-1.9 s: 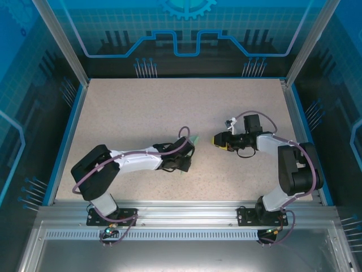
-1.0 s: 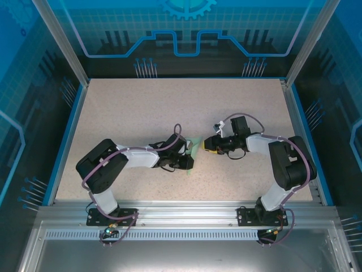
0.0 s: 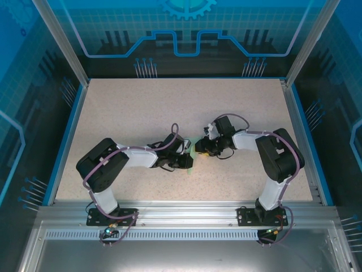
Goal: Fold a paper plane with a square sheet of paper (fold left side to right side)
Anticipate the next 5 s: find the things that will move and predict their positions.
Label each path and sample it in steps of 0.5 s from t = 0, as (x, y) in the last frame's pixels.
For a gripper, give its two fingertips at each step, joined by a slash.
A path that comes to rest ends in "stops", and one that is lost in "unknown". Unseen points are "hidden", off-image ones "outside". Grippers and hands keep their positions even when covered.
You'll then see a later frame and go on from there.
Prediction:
robot's left gripper: (190, 164)/(192, 164) (190, 164)/(193, 164) (189, 161)/(194, 162) (180, 149)/(186, 148) (186, 149)/(190, 148) (188, 149)/(190, 148) (187, 149)/(188, 149) stops
robot's right gripper: (195, 151)/(199, 153) (193, 150)/(198, 152) (192, 150)/(197, 152) (192, 150)/(197, 152) (192, 150)/(197, 152) (192, 150)/(197, 152) (192, 150)/(197, 152) (192, 150)/(197, 152) (192, 145)/(196, 146) (190, 143)/(192, 144) (188, 143)/(191, 144)

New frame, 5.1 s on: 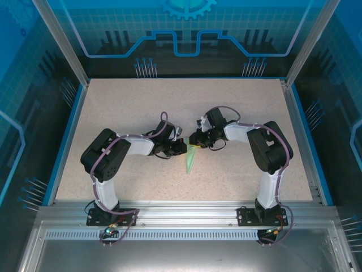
robot's left gripper: (186, 151)/(186, 151) (186, 151)/(186, 151) (181, 152)/(184, 151) (189, 156)/(193, 157) (191, 163)/(195, 163) (191, 165)/(195, 165) (190, 167)/(193, 167) (190, 169)/(192, 169) stops
robot's right gripper: (189, 144)/(191, 145) (189, 145)/(192, 146) (189, 146)/(191, 147) (189, 146)/(191, 147) (189, 146)/(191, 147) (189, 146)/(191, 147) (189, 146)/(191, 147) (192, 144)/(193, 145) (196, 153)/(197, 153) (188, 158)/(189, 158) (187, 157)/(188, 158)

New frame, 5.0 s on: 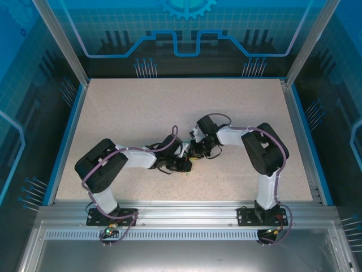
robot's left gripper: (190, 169)/(191, 169) (190, 169)/(191, 169) (190, 169)/(191, 169) (191, 169)/(191, 169) (189, 169)/(191, 170) (191, 167)/(194, 167) (192, 171)/(195, 171) (192, 172)/(194, 173) (190, 173)/(192, 174) (188, 180)/(189, 180) (188, 167)/(190, 167)
robot's right gripper: (187, 157)/(188, 158) (193, 144)/(193, 144) (198, 130)/(199, 130) (192, 144)/(193, 144) (188, 152)/(190, 152) stops

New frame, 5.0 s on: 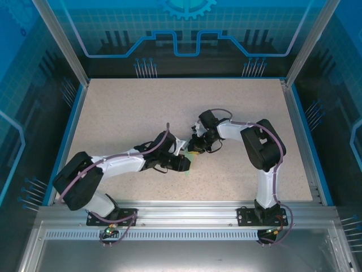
green folded paper: (189, 151) (189, 151) (189, 151) (189, 150) (190, 150) (190, 150) (184, 142) (201, 148) (201, 148) (201, 146) (199, 136)
robot's left gripper: (188, 167)/(190, 167) (189, 173)/(192, 174) (189, 181)/(191, 182) (185, 169)/(190, 170) (155, 143)/(170, 142) (150, 145)/(166, 142) (148, 145)/(165, 143) (148, 146)/(164, 143) (147, 146)/(166, 143) (147, 146)/(166, 143) (151, 146)/(170, 145)
robot's right gripper: (188, 152)/(190, 153) (188, 152)/(190, 153) (188, 152)/(190, 152) (189, 148)/(192, 149) (190, 141)/(202, 142) (193, 152)/(194, 152) (192, 143)/(192, 143) (208, 145)/(217, 145) (196, 156)/(207, 154) (197, 155)/(203, 154) (199, 151)/(200, 151)

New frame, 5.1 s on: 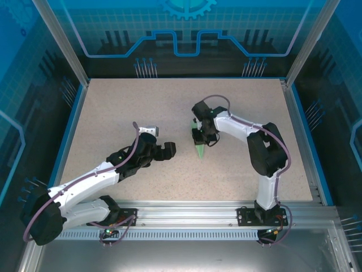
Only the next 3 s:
green folded paper: (199, 134) (198, 121) (199, 124) stops
robot's left gripper: (153, 146)/(172, 146) (157, 147)/(175, 149) (158, 146)/(176, 148) (150, 139)/(170, 139) (109, 132)/(130, 125) (113, 131)/(133, 129) (115, 129)/(134, 128)
robot's right gripper: (198, 144)/(199, 144) (197, 129)/(199, 130) (196, 131)/(203, 131) (205, 121)/(226, 119) (244, 136)/(264, 137) (236, 127)/(255, 125) (233, 127)/(251, 124)

